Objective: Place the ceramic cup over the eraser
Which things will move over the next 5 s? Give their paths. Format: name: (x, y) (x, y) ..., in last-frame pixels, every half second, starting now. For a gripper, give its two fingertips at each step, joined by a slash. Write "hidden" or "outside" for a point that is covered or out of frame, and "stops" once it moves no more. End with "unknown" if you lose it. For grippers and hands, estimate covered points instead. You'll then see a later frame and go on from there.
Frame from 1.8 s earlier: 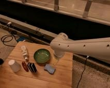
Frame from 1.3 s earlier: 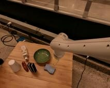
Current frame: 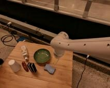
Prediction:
robot's right gripper: (54, 64)/(61, 54) (49, 58)/(53, 48) (40, 57)/(43, 47) (36, 62)/(37, 50) (36, 62)/(37, 50) (35, 58)/(37, 46) (32, 55)/(34, 43) (24, 56)/(24, 44) (24, 56)/(23, 45) (18, 60)/(17, 48) (14, 63)/(13, 51)

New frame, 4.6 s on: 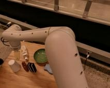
white ceramic cup: (15, 66) (15, 66) (15, 66) (15, 66) (15, 66) (15, 66) (15, 66) (15, 65) (13, 60) (17, 53) (22, 50)
robot's right gripper: (17, 60)/(16, 49) (14, 63)/(12, 52) (14, 63)/(12, 52) (11, 67)/(8, 56) (10, 70)/(7, 60) (11, 71)/(8, 62) (10, 69)/(9, 65) (9, 66)/(8, 65) (6, 62)/(6, 61) (9, 55)/(9, 54) (20, 51)/(20, 51)

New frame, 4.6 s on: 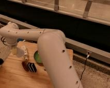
white ceramic cup: (18, 52) (23, 50) (29, 48) (34, 46) (34, 47) (37, 48) (39, 50) (38, 51) (38, 52) (36, 55) (35, 57)
robot's right gripper: (11, 53)/(11, 53) (22, 51)/(21, 50) (24, 48)/(23, 47) (27, 46)/(27, 46) (27, 46)/(27, 46) (31, 48)/(30, 48) (34, 48)/(34, 47) (31, 49)/(31, 48) (32, 49)/(32, 49) (30, 53)/(30, 52) (28, 55)/(28, 54)

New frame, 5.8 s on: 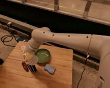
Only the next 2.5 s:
white ceramic cup: (32, 59) (31, 59) (31, 60) (31, 61) (30, 63) (30, 64)
robot's right gripper: (25, 57)/(24, 56) (24, 57)/(24, 56) (23, 58)/(23, 57) (23, 60)/(23, 59) (23, 61)/(23, 61) (23, 62)/(23, 61)

